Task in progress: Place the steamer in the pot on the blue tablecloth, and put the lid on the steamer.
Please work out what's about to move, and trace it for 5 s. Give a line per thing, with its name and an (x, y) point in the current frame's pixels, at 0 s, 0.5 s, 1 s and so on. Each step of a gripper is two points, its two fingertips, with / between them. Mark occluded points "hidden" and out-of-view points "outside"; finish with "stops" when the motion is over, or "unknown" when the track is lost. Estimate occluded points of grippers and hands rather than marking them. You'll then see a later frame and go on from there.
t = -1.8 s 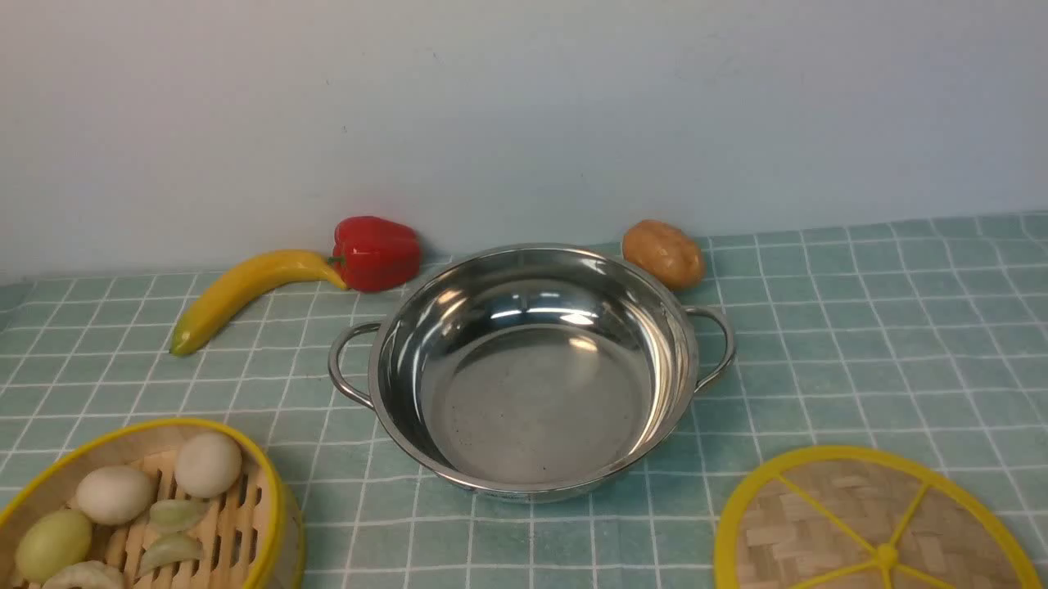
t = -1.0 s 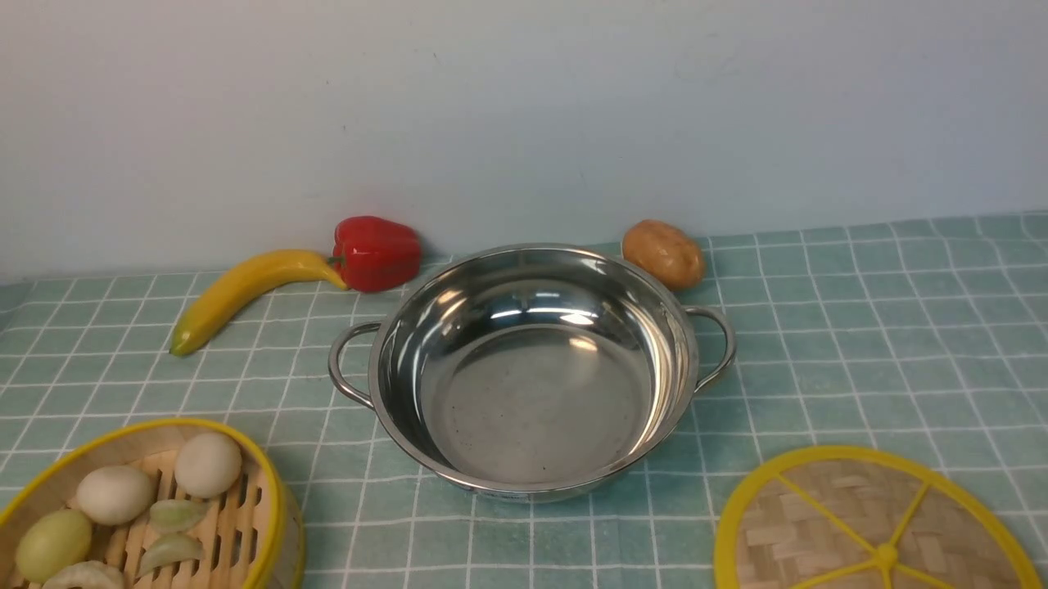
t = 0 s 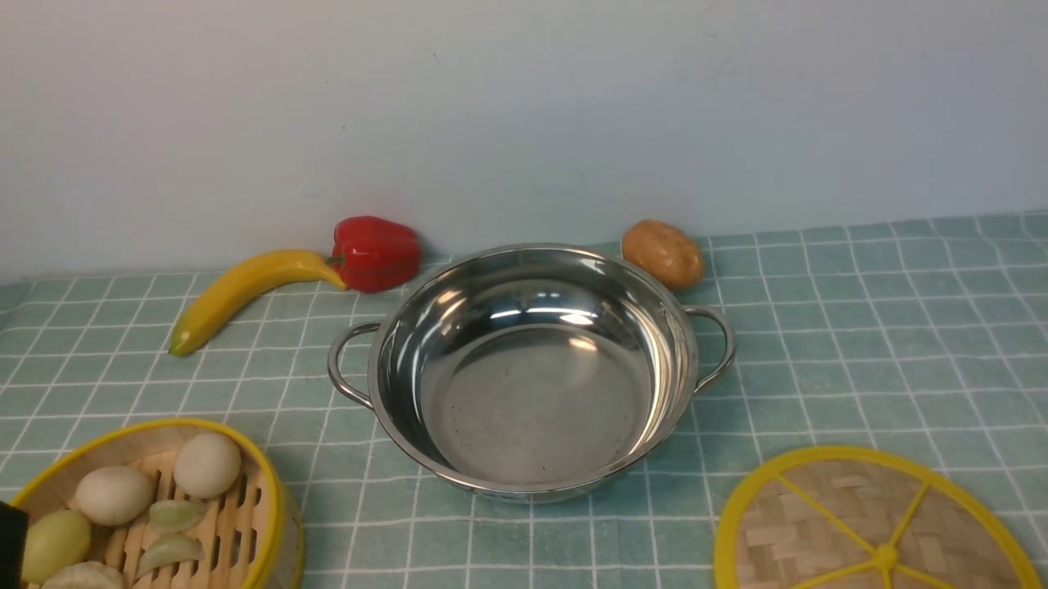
bamboo steamer with yellow rim and dumplings: (144, 530) (144, 530) (144, 530) (144, 530) (144, 530) (133, 525) (218, 273) (499, 306) (527, 357) (533, 368) (534, 370)
robot's left gripper: outside/(7, 513) (11, 527)/(64, 539) (175, 566)/(208, 577) (243, 552)/(274, 558) (261, 582)/(289, 587) (254, 583)/(261, 585) (308, 330)/(313, 334) (528, 395)/(529, 401) (558, 440)/(560, 446) (546, 426)/(564, 472) (548, 220)/(587, 270)

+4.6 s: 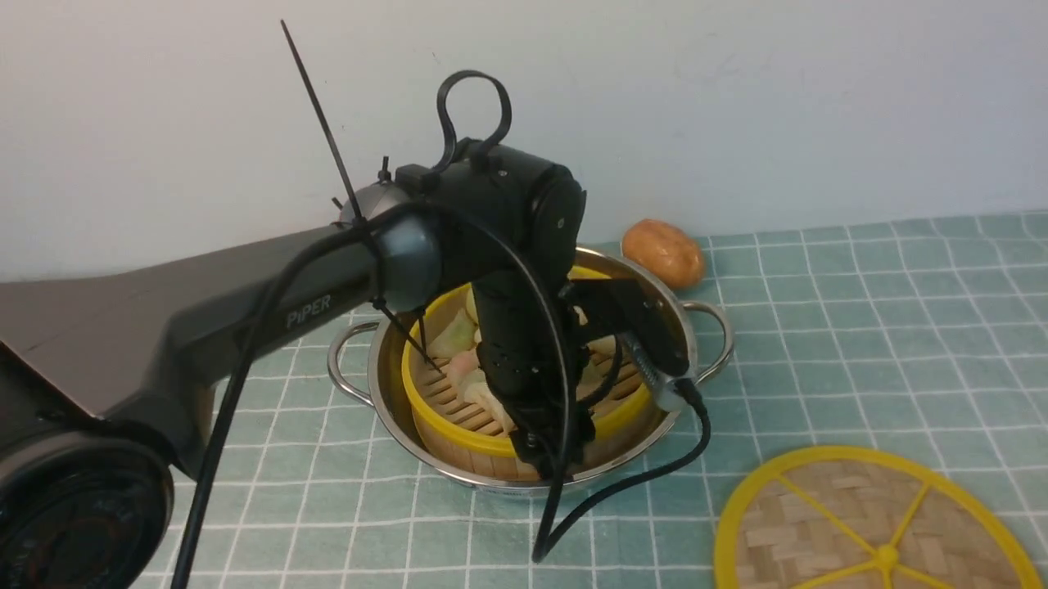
robot's left gripper: (536, 418)/(560, 476) (533, 171)/(560, 201) outside outside outside outside outside stops

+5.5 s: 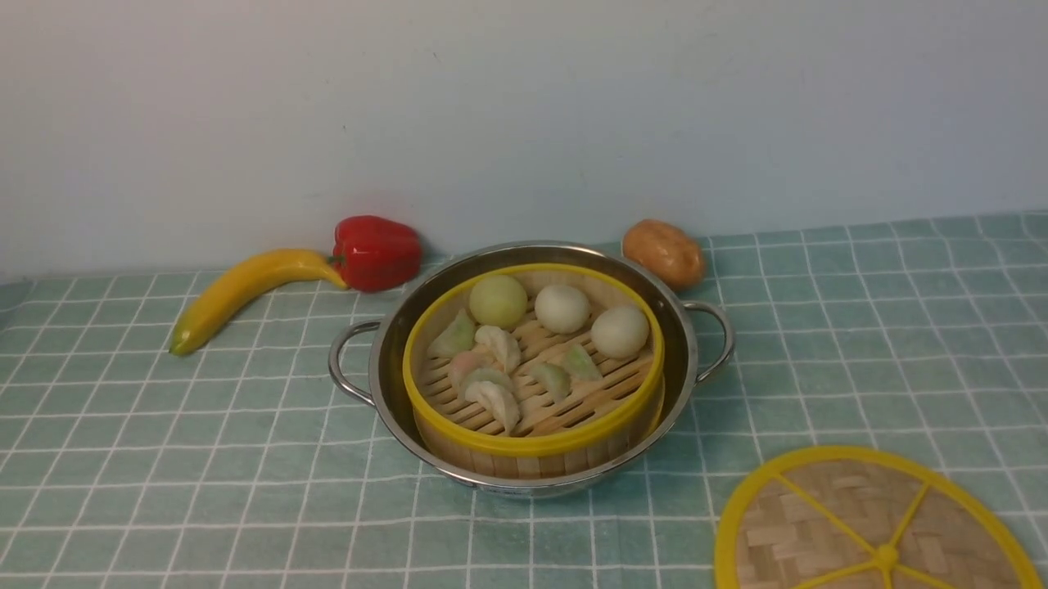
woven bamboo lid with yellow spokes: (883, 560) (883, 560) (883, 560) (883, 560) (873, 553) (671, 397) (545, 309) (538, 324) stops
robot's right gripper: outside (941, 520)/(969, 500) (891, 563)/(919, 546) (872, 565)/(899, 548) (866, 551)/(885, 543) (752, 317)/(770, 306) (551, 287)/(566, 274) (541, 292)/(554, 279) (537, 281)/(549, 267) (531, 311)/(541, 296) (526, 286)/(537, 271)

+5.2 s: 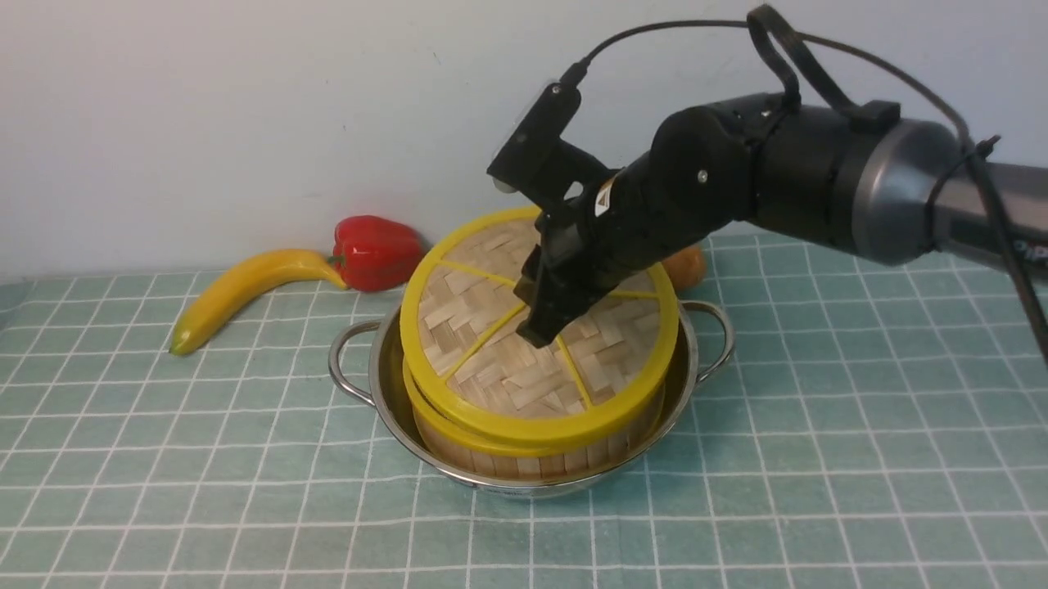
woven bamboo lid with yellow spokes: (540, 327) (534, 340) (532, 349) (531, 342) (532, 343) (532, 351) stops
robot's right gripper: (527, 294)/(538, 279) (523, 296)/(533, 280) (520, 313)/(529, 298) (515, 308)/(524, 292) (519, 308)/(528, 292) (518, 316)/(527, 301) (504, 309)/(538, 259) (545, 15)/(545, 15) outside outside outside

